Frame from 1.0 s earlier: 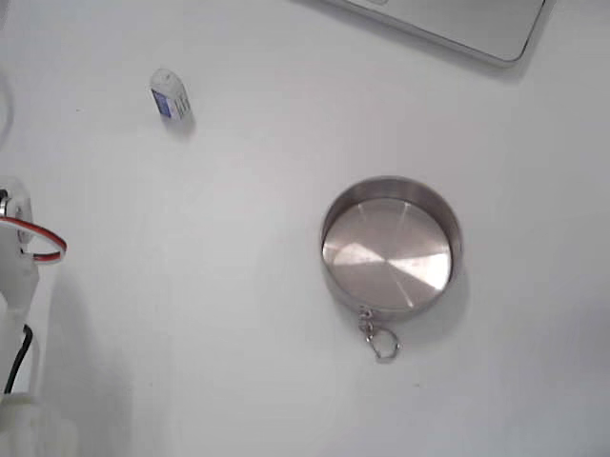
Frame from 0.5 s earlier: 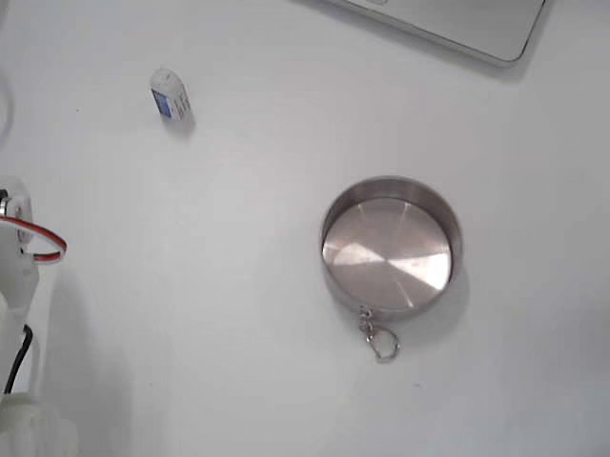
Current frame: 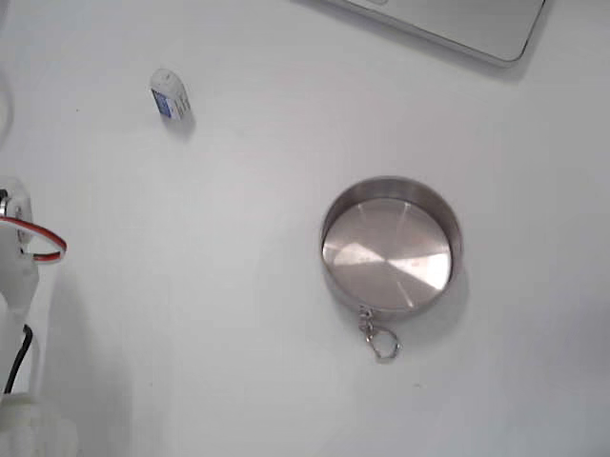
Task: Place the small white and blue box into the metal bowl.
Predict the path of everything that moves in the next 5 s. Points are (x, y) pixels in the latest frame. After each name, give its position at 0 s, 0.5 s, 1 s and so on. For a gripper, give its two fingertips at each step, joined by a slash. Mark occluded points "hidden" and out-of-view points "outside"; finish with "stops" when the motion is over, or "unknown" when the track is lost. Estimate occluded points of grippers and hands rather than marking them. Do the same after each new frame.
white robot gripper: (5, 183)/(14, 185) (5, 183)/(14, 185) (5, 183)/(14, 185) (17, 163)/(29, 166) (38, 130)/(53, 134) (88, 116)/(101, 119) (127, 99)/(138, 103) (149, 82)/(159, 85) (157, 116)/(199, 122) (147, 99)/(220, 106) (142, 82)/(227, 93)

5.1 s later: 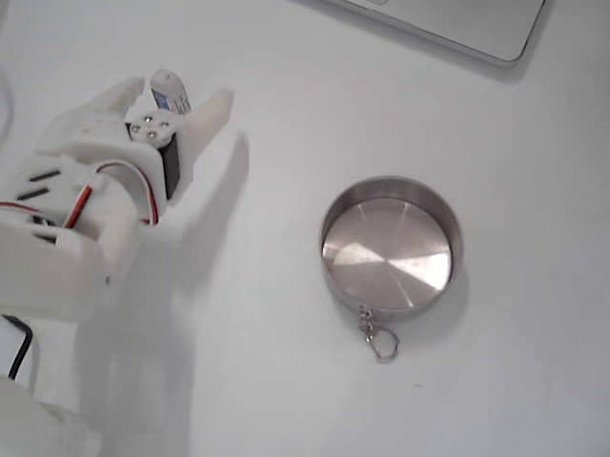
small white and blue box: (171, 94) (171, 94) (168, 95) (163, 100) (199, 109) (300, 153) (356, 208) (372, 239) stops
white robot gripper: (141, 79)/(228, 91) (147, 70)/(231, 83) (150, 73)/(217, 82) (156, 76)/(185, 81) (202, 80)/(226, 87) (314, 117)/(335, 133) (369, 162)/(394, 185) (364, 170)/(389, 191) (257, 114)/(265, 121) (64, 46)/(73, 50) (39, 112)/(49, 115)

